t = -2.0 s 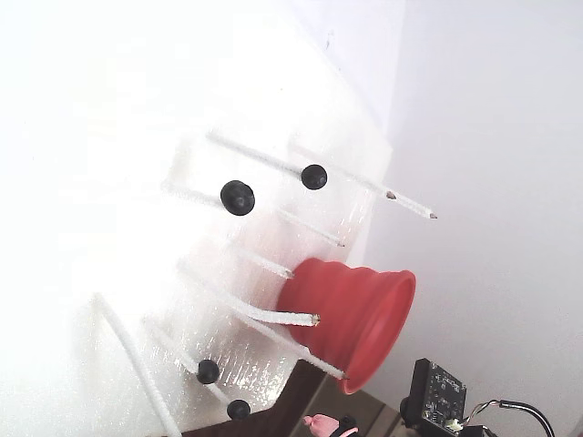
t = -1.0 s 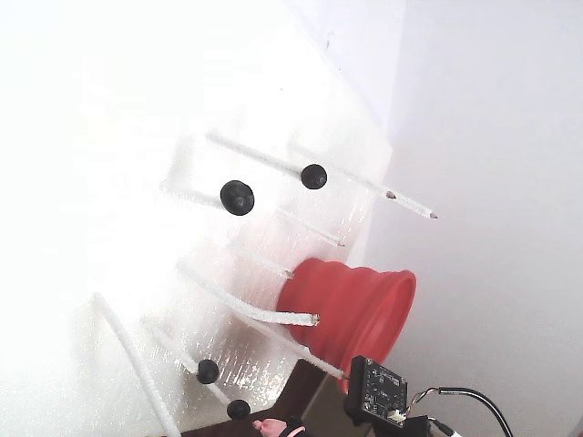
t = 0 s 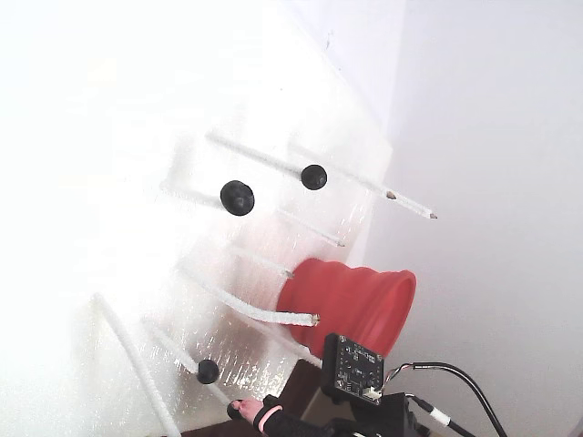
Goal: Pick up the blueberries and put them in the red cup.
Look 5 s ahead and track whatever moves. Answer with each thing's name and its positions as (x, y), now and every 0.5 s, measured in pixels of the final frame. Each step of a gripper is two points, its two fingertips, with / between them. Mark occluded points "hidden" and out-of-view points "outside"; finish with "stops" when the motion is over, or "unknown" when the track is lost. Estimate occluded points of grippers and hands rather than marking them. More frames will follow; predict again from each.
blueberry: (239, 410) (239, 410) hidden hidden (235, 412) (233, 415) (233, 416) hidden hidden hidden (362, 392)
pink-tipped black gripper: (239, 406)/(257, 433) (231, 402)/(249, 427) (223, 401)/(240, 423) (218, 398)/(236, 418) (216, 399)/(232, 416) (215, 404)/(230, 418) (216, 405)/(230, 419) (237, 401)/(251, 415) (259, 397)/(272, 412) (293, 391)/(305, 407) (352, 377)/(363, 398)

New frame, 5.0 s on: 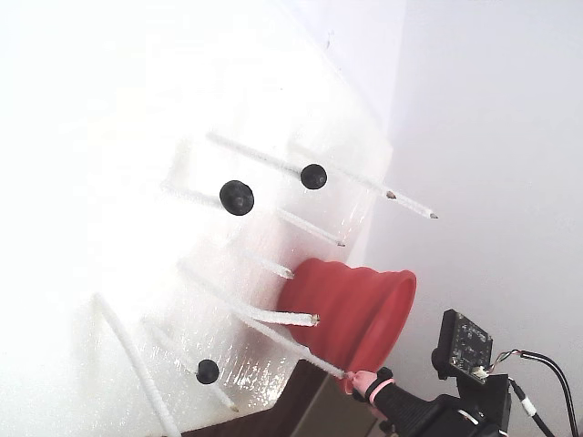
blueberry: (362, 392) (386, 389) (407, 379) (417, 370) hidden hidden hidden hidden hidden hidden hidden
pink-tipped black gripper: (352, 377)/(363, 398) (378, 372)/(390, 397) (400, 362)/(411, 388) (410, 353)/(421, 381) (409, 349)/(421, 379) (399, 349)/(411, 380) (387, 349)/(398, 379) (370, 349)/(382, 381) (337, 365)/(355, 399) (301, 380)/(323, 416) (275, 387)/(298, 423)

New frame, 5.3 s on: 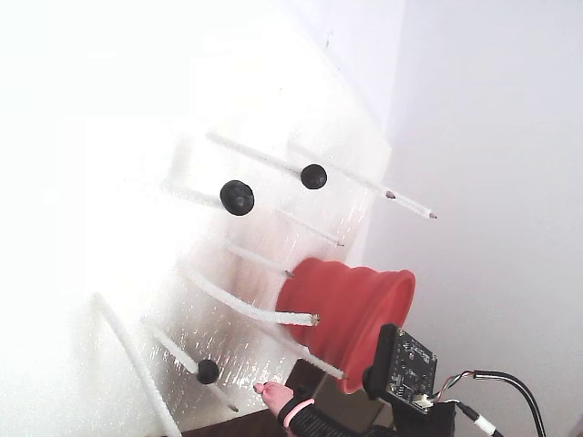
blueberry: (208, 371) (208, 371) (208, 371) (208, 371) (208, 371) (208, 371) (208, 371) (208, 371) (209, 375) (226, 377) hidden
pink-tipped black gripper: (261, 390)/(285, 425) (227, 388)/(252, 422) (214, 377)/(240, 411) (206, 363)/(232, 398) (199, 350)/(224, 384) (194, 350)/(218, 381) (190, 350)/(211, 378) (186, 351)/(205, 374) (190, 354)/(207, 376) (210, 354)/(226, 378) (243, 360)/(257, 384)

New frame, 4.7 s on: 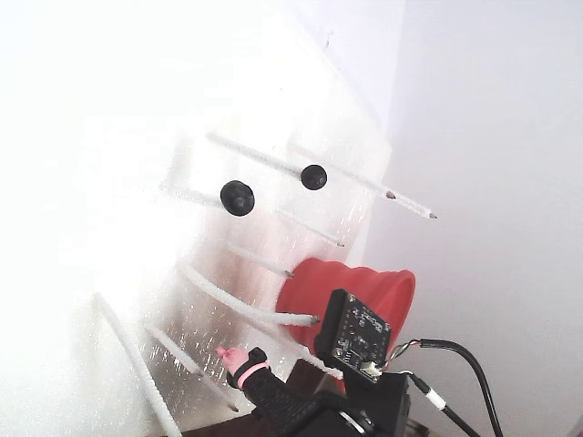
blueberry: (237, 378) hidden hidden hidden hidden (393, 374) hidden hidden hidden hidden hidden
pink-tipped black gripper: (222, 353)/(238, 378) (256, 364)/(270, 388) (291, 372)/(303, 395) (327, 365)/(339, 391) (363, 358)/(374, 386) (391, 351)/(400, 382) (404, 345)/(413, 377) (417, 339)/(426, 373) (415, 331)/(424, 366) (404, 319)/(415, 355) (392, 311)/(407, 349)

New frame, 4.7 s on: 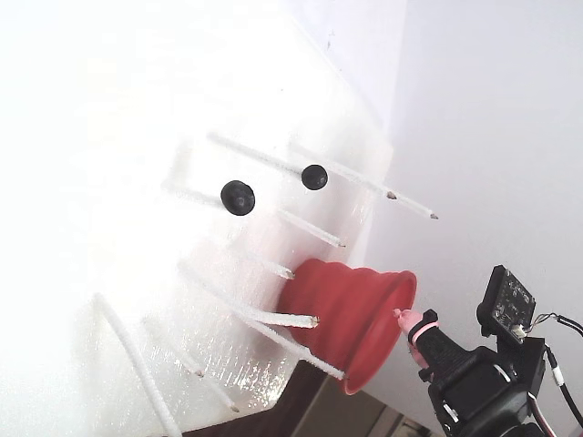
pink-tipped black gripper: (399, 315)/(411, 351) (388, 309)/(404, 347) (377, 307)/(398, 346) (358, 301)/(384, 337) (331, 292)/(366, 321) (313, 273)/(355, 297) (311, 232)/(356, 256) (298, 203)/(342, 225) (291, 183)/(334, 203) (288, 166)/(328, 187) (288, 166)/(323, 183)

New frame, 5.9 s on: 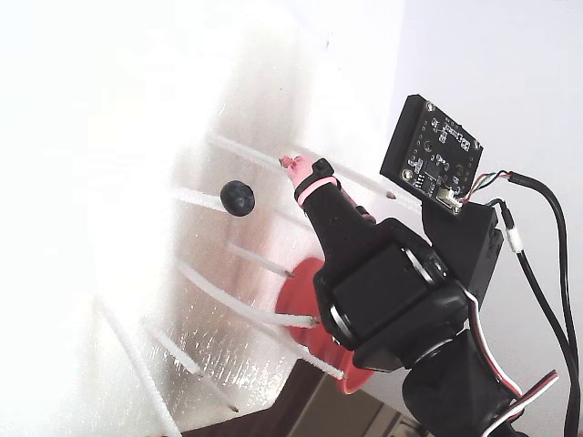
pink-tipped black gripper: (288, 164)/(313, 177) (305, 180)/(331, 194) (320, 207)/(344, 221) (355, 234)/(376, 253) (388, 269)/(404, 292) (406, 296)/(419, 321) (412, 318)/(423, 345) (416, 341)/(426, 368) (419, 351)/(428, 380) (420, 345)/(429, 375) (422, 338)/(431, 370)

